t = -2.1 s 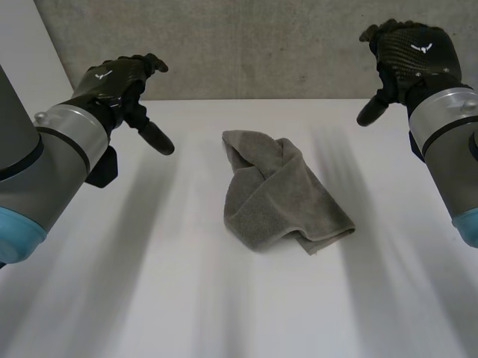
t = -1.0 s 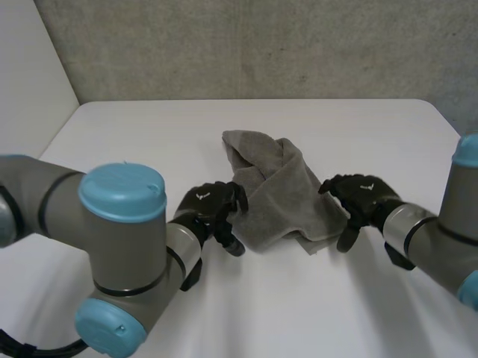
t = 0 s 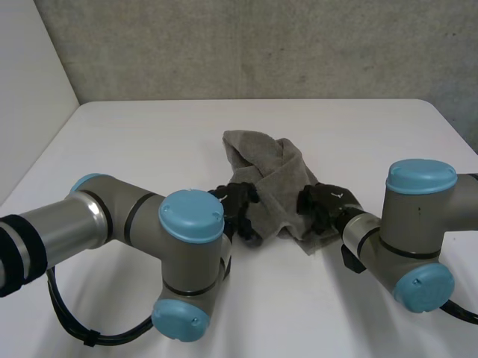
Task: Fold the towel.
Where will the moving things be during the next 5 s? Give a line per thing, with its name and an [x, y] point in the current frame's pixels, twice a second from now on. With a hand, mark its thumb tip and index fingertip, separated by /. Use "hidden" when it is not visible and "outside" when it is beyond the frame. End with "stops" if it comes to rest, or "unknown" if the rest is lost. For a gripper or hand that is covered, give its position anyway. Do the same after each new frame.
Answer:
grey towel: [277, 192] [263, 192] [250, 192] [238, 195] [235, 204] [235, 204] [238, 201] [243, 196] [249, 191] [245, 154] [239, 110]
left robot hand: [257, 242]/[256, 200] [233, 210]/[235, 177] [209, 179]/[213, 154] [187, 169]/[192, 150] [172, 234]/[174, 192] [166, 261]/[167, 192] [167, 253]/[168, 193] [175, 245]/[176, 199] [184, 237]/[184, 204] outside outside
right robot hand: [314, 230]/[301, 210] [306, 228]/[291, 202] [299, 226]/[282, 194] [295, 229]/[275, 192] [302, 242]/[286, 210] [313, 237]/[302, 213] [326, 221]/[316, 198] [341, 198]/[331, 177] [356, 176]/[346, 156] outside outside

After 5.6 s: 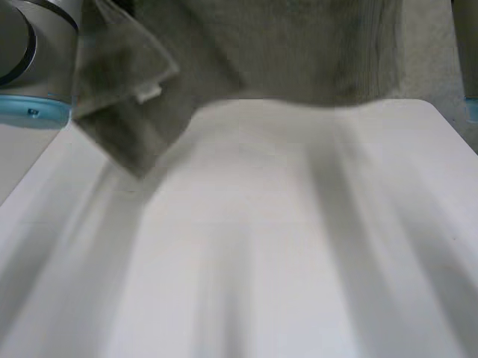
grey towel: [232, 56] [233, 151] [237, 181] [239, 181] [239, 181] [239, 181] [240, 171] [242, 156] [238, 55] [230, 144] [237, 189]
left robot hand: outside [142, 207]/[158, 183] [128, 225]/[151, 183] [121, 231]/[143, 184] [123, 224]/[137, 187] [125, 216]/[131, 190] [105, 190]/[112, 168] [91, 142]/[105, 119] outside [108, 200]/[122, 176] [87, 194]/[103, 171]
right robot hand: outside [351, 200]/[334, 169] [370, 190]/[357, 167] [379, 190]/[368, 171] [374, 200]/[362, 181] [369, 209]/[357, 191] [382, 177]/[370, 159] [407, 127]/[384, 109] outside [350, 195]/[326, 175] [390, 194]/[359, 173]

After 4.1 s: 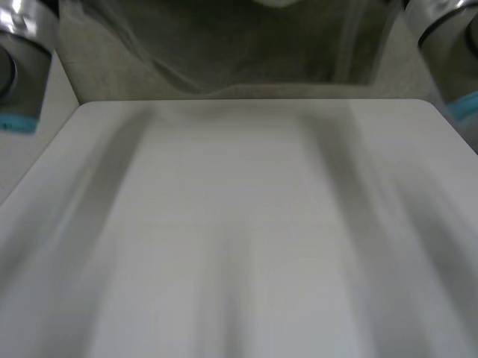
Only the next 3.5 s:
grey towel: [239, 36] [228, 172] [239, 194] [240, 193] [240, 191] [240, 190] [244, 190] [297, 195]
left robot hand: outside [108, 200]/[122, 176] [82, 192]/[99, 170] [97, 197]/[112, 159] [113, 201]/[126, 147] [128, 206]/[138, 139] [132, 215]/[142, 148] [132, 218]/[141, 150]
right robot hand: outside [350, 195]/[326, 175] [400, 194]/[367, 173] [391, 203]/[363, 171] [382, 212]/[359, 170] [378, 220]/[362, 173] [386, 214]/[376, 193] [448, 172]/[438, 154]

